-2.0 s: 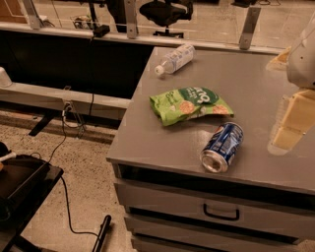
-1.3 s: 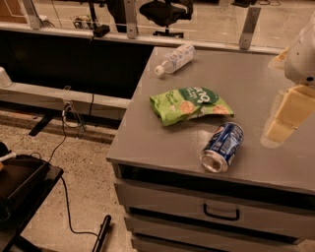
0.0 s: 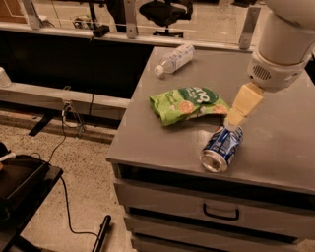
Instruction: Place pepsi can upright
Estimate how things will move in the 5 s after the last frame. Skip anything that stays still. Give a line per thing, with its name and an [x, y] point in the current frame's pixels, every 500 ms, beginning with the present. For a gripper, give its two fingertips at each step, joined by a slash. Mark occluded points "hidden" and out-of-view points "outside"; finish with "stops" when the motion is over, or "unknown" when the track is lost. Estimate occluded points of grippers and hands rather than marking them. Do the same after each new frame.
robot gripper: [229, 127]/[281, 82] [222, 118]/[283, 86] [214, 109]/[285, 91] [210, 102]/[288, 95] [211, 102]/[291, 99] [212, 102]/[294, 103] [214, 108]/[298, 115] [211, 110]/[295, 117] [205, 115]/[288, 126] [198, 120]/[281, 135] [195, 125]/[278, 142]

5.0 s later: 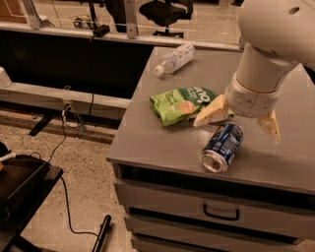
blue pepsi can: [222, 147] [222, 147] [225, 149] [226, 141] [232, 127] [227, 122] [226, 119] [231, 116] [243, 115] [242, 113] [241, 111]
robot gripper: [195, 125]/[278, 142] [199, 138]/[269, 150] [207, 147]/[246, 153] [208, 137]/[243, 144] [216, 123]/[247, 128] [209, 117]/[241, 123] [209, 114]/[241, 120] [215, 109]/[244, 116] [228, 105]/[253, 112] [227, 104]/[253, 110] [226, 102]/[252, 107]

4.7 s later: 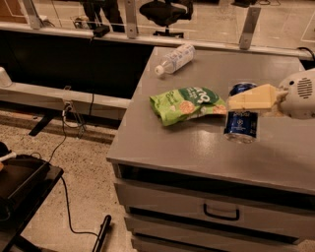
blue pepsi can: [242, 113] [240, 109] [239, 106] [239, 103] [242, 99] [244, 96] [243, 95] [240, 95] [238, 96] [234, 101] [225, 111]
robot gripper: [227, 104]/[253, 110] [226, 101]/[251, 105] [225, 98]/[250, 100] [226, 96]/[250, 95] [230, 94]/[254, 91] [232, 95]/[256, 87] [230, 97]/[254, 85] [227, 99]/[252, 83] [224, 104]/[249, 82] [220, 110]/[244, 84] [212, 120]/[235, 94]

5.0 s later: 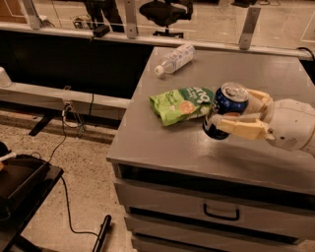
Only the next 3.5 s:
blue pepsi can: [225, 111] [224, 123] [222, 130] [221, 133] [220, 135] [223, 139] stops
robot gripper: [212, 120]/[235, 94] [210, 134]/[231, 104] [209, 141]/[229, 111] [208, 144]/[228, 114] [207, 145]/[227, 115] [207, 157]/[223, 112] [214, 171]/[228, 104] [220, 176]/[236, 101]

